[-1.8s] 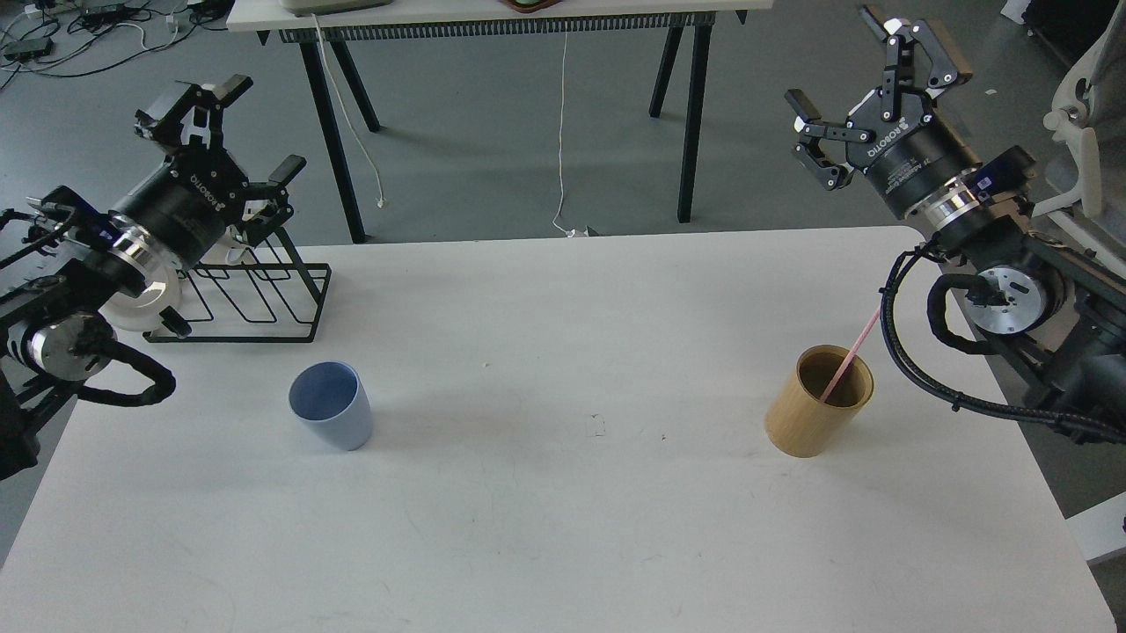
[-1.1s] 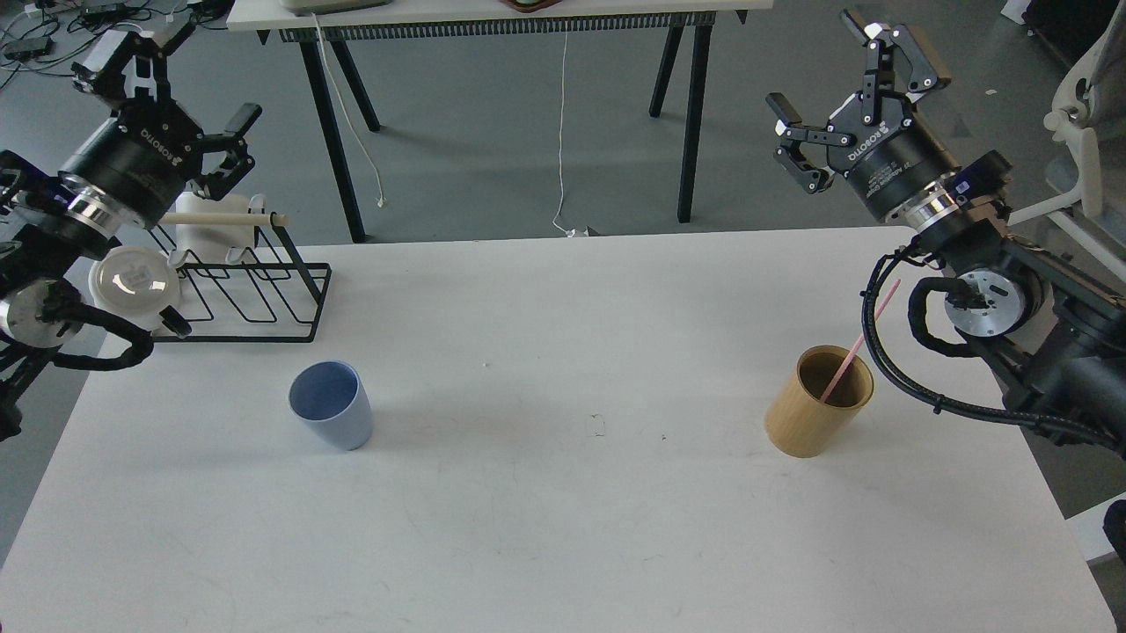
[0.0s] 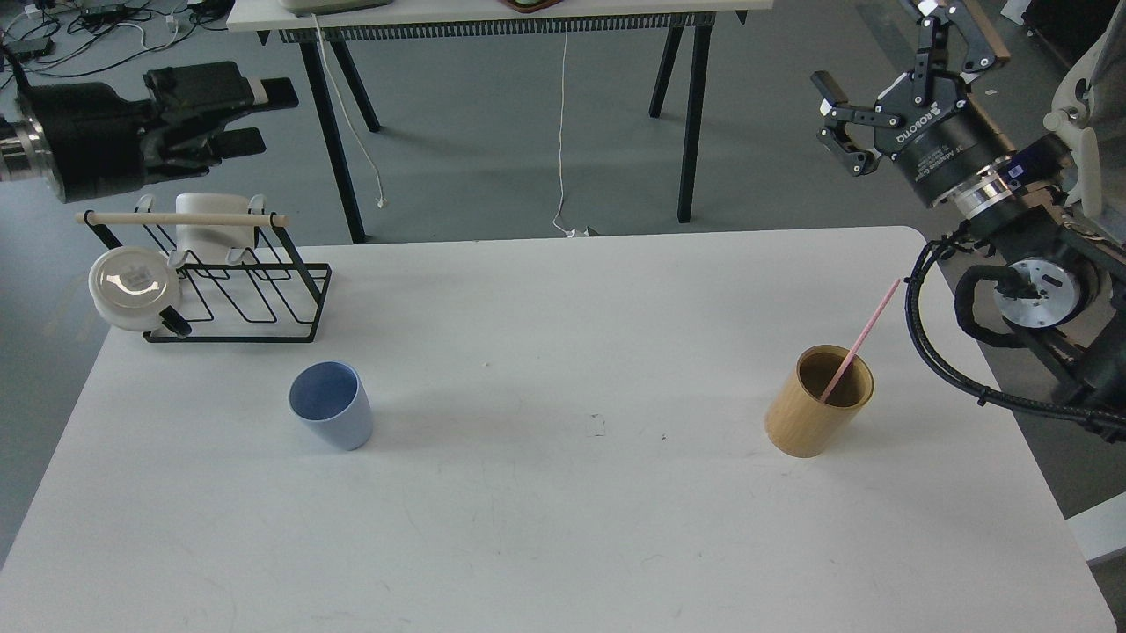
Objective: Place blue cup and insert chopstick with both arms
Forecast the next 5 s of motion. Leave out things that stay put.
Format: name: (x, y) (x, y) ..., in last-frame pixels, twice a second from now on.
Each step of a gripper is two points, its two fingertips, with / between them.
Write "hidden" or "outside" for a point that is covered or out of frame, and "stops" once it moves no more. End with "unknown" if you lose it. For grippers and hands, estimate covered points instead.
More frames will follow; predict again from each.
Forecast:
blue cup: (331, 406) (331, 406) (331, 406) (331, 406) (331, 406) (331, 406) (335, 402) (367, 376) (471, 334) (540, 343) (558, 384)
robot's left gripper: (289, 85)/(259, 131) (270, 335)/(214, 326) (278, 387)/(222, 377) (303, 387)/(247, 380) (311, 376)/(265, 372) (307, 386)/(281, 384) (303, 388)/(300, 387) (319, 362)/(319, 362) (424, 275)/(424, 275) (543, 328)/(543, 328) (527, 352)/(527, 352)
robot's right gripper: outside/(820, 74) outside/(846, 72) (933, 3)/(855, 80) (940, 8)/(861, 84) (949, 13)/(870, 89) (953, 20)/(874, 94) (959, 24)/(879, 98) (969, 20)/(887, 93) (987, 8)/(901, 81) outside/(964, 46) (1081, 1)/(976, 67)

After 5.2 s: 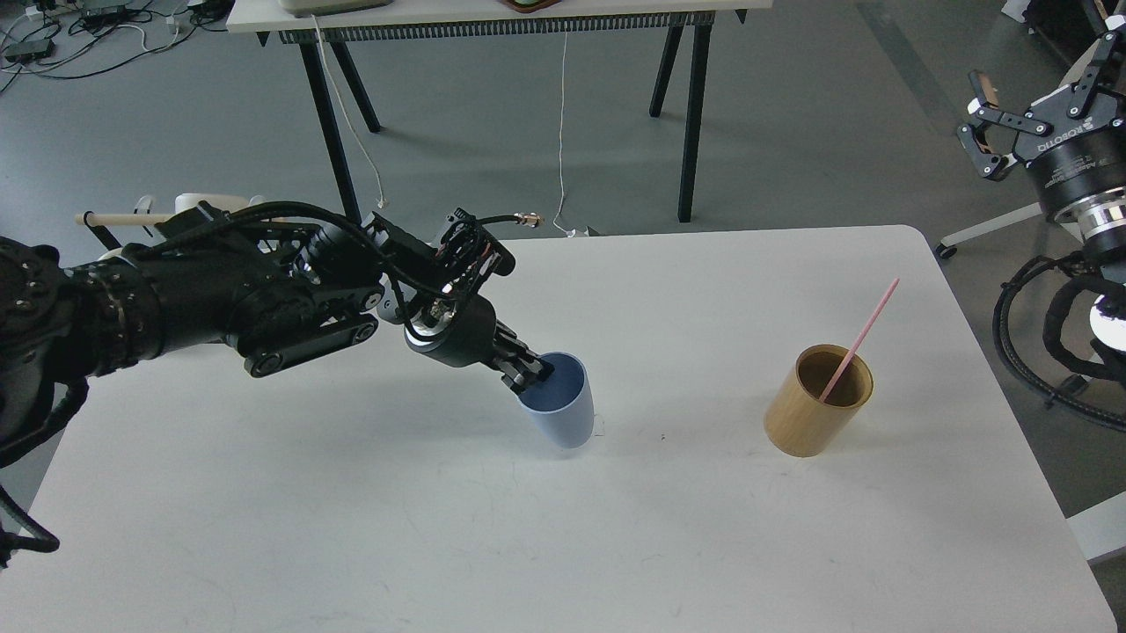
pink chopstick: (850, 355) (850, 355) (850, 355) (850, 355) (850, 355) (850, 355) (850, 355) (850, 355) (850, 355) (849, 350) (826, 325)
robot's left gripper: (539, 365)/(539, 365) (543, 369)/(541, 368) (542, 373)/(537, 366) (551, 382)/(525, 353) (576, 251)/(533, 257) (479, 68)/(475, 125) (477, 86)/(474, 142) (483, 106)/(480, 161) (479, 113)/(477, 168) (479, 124)/(477, 179) (484, 126)/(482, 181)
robot's right gripper: (1085, 6)/(981, 71) (1086, 11)/(983, 76) (1083, 13)/(981, 77) (1083, 12)/(980, 77) outside/(1020, 55) (1082, 53)/(1068, 121) (962, 277)/(1007, 294) (902, 313)/(941, 314) (868, 304)/(884, 305) (869, 302)/(872, 302) (872, 266)/(873, 266)

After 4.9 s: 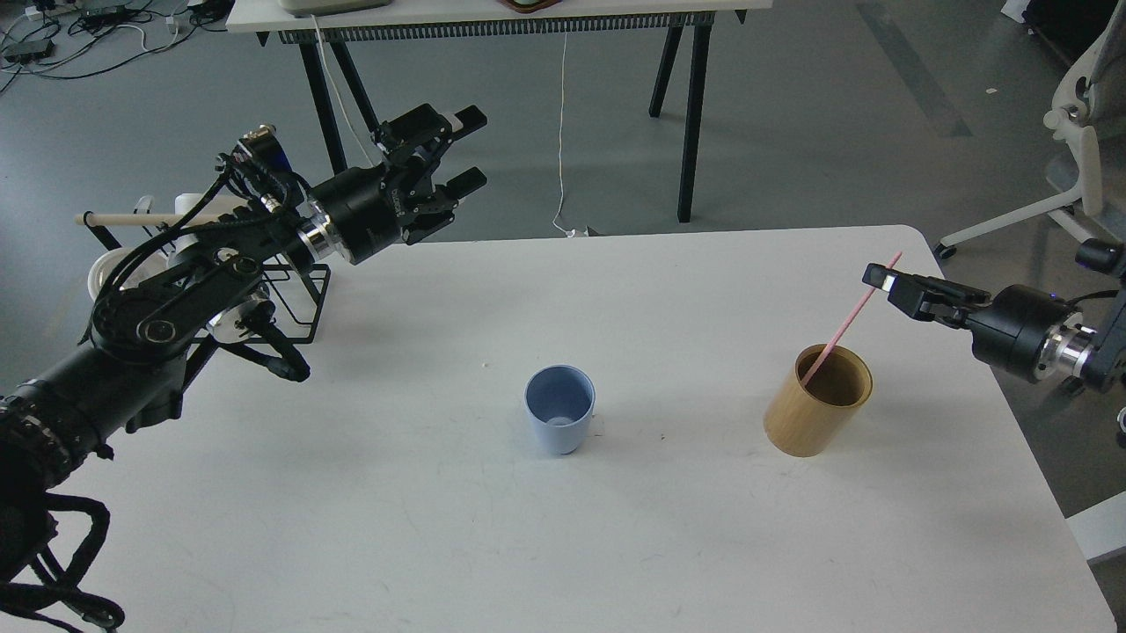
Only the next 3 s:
pink chopstick: (844, 329) (743, 306) (641, 283) (554, 281) (554, 321) (548, 353) (547, 357)
robot's left gripper: (483, 126)/(480, 180) (476, 129)/(474, 184) (396, 142)/(402, 199) (374, 142)/(383, 200) stops
robot's right gripper: (870, 278)/(871, 278) (872, 168)/(872, 168) (666, 131)/(666, 131) (553, 216)/(553, 216) (539, 261)/(549, 252) (546, 277)/(583, 243) (635, 30)/(652, 73)

